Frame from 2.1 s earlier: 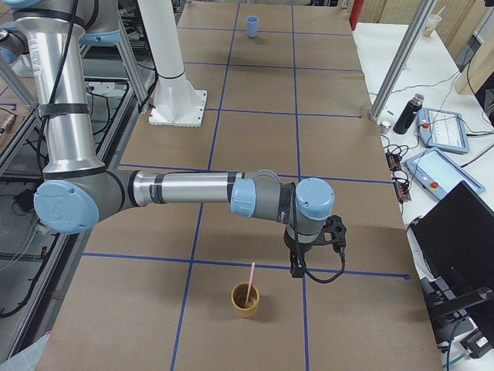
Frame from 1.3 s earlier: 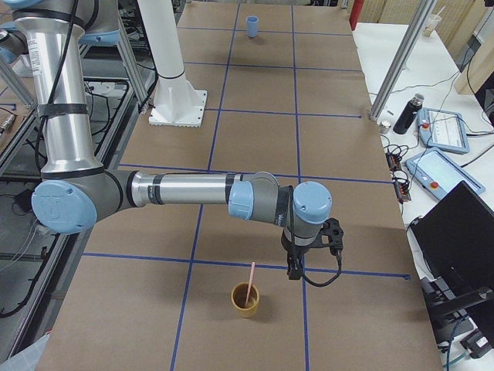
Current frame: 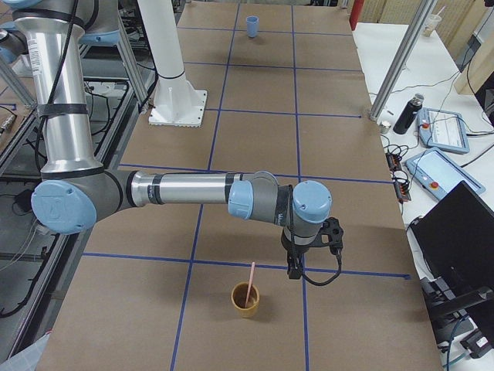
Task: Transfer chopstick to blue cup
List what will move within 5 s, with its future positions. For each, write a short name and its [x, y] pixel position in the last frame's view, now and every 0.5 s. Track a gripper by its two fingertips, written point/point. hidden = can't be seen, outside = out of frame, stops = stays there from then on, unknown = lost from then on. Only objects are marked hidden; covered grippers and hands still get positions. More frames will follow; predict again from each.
robot's left gripper: outside outside outside outside outside outside/[263, 5] [253, 12]/[254, 16] [250, 18]/[251, 23] [250, 22]/[251, 27] [250, 26]/[250, 28] [251, 26]/[251, 26]
robot's right gripper: [289, 243]/[291, 273] [288, 243]/[290, 272] [288, 243]/[290, 272] [290, 238]/[293, 268] [288, 233]/[292, 262] [282, 241]/[286, 270] [283, 238]/[286, 267] [284, 236]/[287, 264] stops

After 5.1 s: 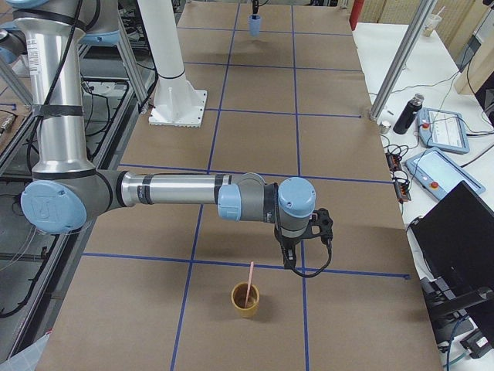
blue cup: [254, 25] [273, 26] [286, 42] [289, 65] [288, 83] [286, 97] [285, 99] stops
robot's left gripper: [251, 26]/[251, 26] [267, 26]/[267, 26] [283, 37]/[284, 37] [284, 64]/[284, 65] [282, 85]/[282, 85] [280, 94]/[280, 95] [278, 97]/[279, 98] [278, 93]/[282, 98] [282, 66]/[290, 73] [280, 49]/[287, 56] [283, 42]/[290, 48]
robot's right gripper: [284, 234]/[287, 262] [282, 236]/[285, 264] [279, 238]/[281, 267] [282, 234]/[283, 263] [282, 233]/[283, 262] [282, 232]/[283, 260] [283, 231]/[284, 260] [284, 230]/[286, 258] [281, 234]/[282, 262] [270, 245]/[271, 275] [260, 255]/[248, 284]

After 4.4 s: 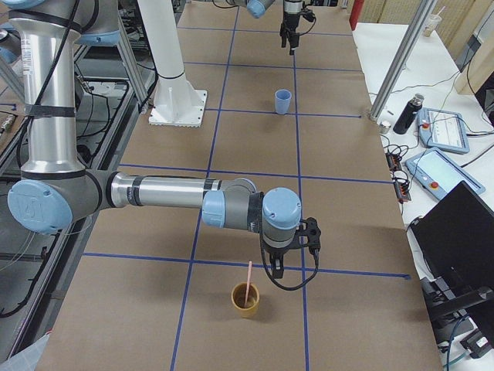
robot's left gripper: [280, 53]/[287, 60] [282, 43]/[289, 50] [287, 34]/[295, 40] [289, 31]/[296, 37] [290, 30]/[297, 36] [290, 30]/[297, 36] [291, 28]/[298, 33] stops
robot's right gripper: [274, 242]/[276, 271] [263, 253]/[255, 283] [259, 257]/[238, 280] [262, 260]/[236, 275] [271, 261]/[243, 274] [278, 265]/[249, 276] [274, 265]/[246, 274] [274, 261]/[247, 270] [269, 260]/[254, 265] [262, 262]/[253, 264] [259, 262]/[256, 263]

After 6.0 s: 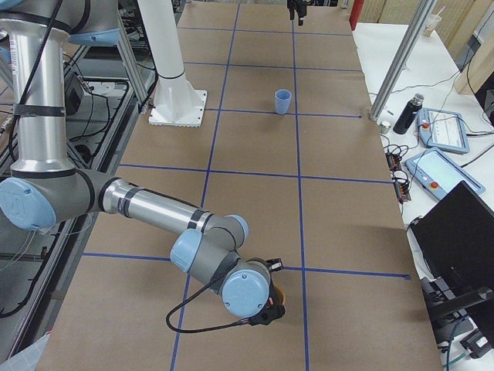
pink chopstick: [263, 284] [260, 275] [256, 267] [276, 227] [303, 176] [321, 128] [307, 89] [288, 82] [277, 78] [277, 81] [276, 83]
robot's right gripper: [262, 265]/[259, 266] [258, 257]/[255, 258] [251, 239]/[248, 240] [250, 216]/[247, 218] [286, 163]/[283, 164] [308, 101]/[306, 103] [293, 66]/[291, 67] [272, 58]/[271, 59] [262, 54]/[261, 55] [263, 57]/[262, 58] [264, 64]/[263, 65]

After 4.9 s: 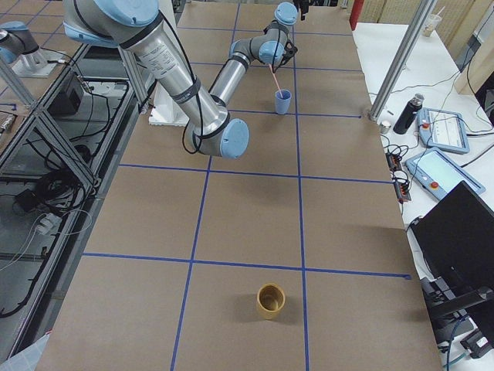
robot's left gripper: [293, 19]/[298, 26] [293, 18]/[299, 25] [293, 18]/[299, 25] [293, 17]/[299, 24] [295, 15]/[300, 21] [294, 6]/[296, 13] outside outside stops
robot's right gripper: [264, 63]/[263, 64] [266, 69]/[265, 70] [270, 72]/[266, 76] [288, 70]/[279, 84] [314, 98]/[309, 116] [325, 149]/[328, 170] [314, 203]/[323, 226] [301, 230]/[310, 258] [291, 235]/[299, 263] [287, 238]/[294, 267] [285, 239]/[291, 268]

